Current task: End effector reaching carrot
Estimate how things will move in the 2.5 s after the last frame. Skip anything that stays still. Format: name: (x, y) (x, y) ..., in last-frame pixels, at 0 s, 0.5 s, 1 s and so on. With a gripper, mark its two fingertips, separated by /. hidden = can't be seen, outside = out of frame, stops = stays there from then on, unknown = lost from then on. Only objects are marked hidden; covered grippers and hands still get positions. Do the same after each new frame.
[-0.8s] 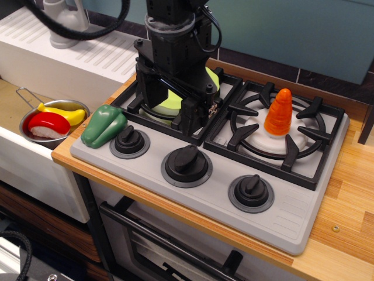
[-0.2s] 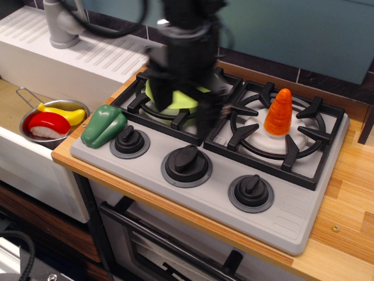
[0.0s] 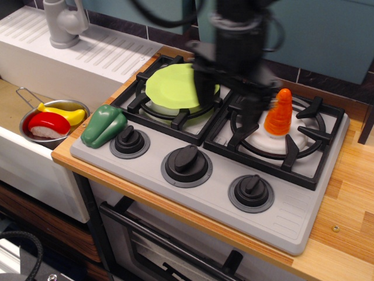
black robot gripper: (205, 108)/(247, 132) (229, 106)/(271, 128) (246, 103)/(289, 124) (255, 101)/(297, 123) (258, 105)/(299, 127) (258, 108)/(299, 129)

